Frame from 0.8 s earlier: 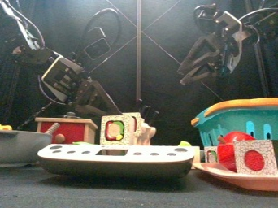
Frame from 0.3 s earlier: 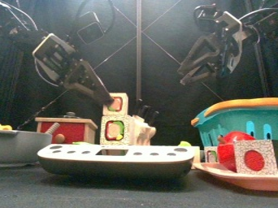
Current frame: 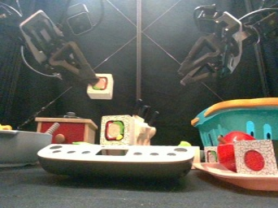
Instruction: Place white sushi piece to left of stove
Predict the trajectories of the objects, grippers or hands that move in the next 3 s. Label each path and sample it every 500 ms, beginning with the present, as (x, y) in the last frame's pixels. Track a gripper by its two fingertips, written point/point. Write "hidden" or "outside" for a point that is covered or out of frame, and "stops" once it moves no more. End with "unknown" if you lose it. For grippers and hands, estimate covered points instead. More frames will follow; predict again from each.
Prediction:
white sushi piece: (100, 86) (60, 59) (65, 63) (65, 69) (56, 87) (41, 114) (26, 144)
left gripper: (98, 81)/(97, 86) (57, 50)/(62, 58) (62, 55)/(67, 60) (63, 63)/(66, 66) (54, 81)/(54, 85) (37, 110)/(40, 113) (22, 140)/(26, 141)
right gripper: (179, 73)/(182, 83) (177, 76)/(181, 86) (165, 77)/(171, 88) (159, 78)/(165, 89) (159, 80)/(165, 91) (158, 83)/(165, 93) (158, 84)/(165, 94)

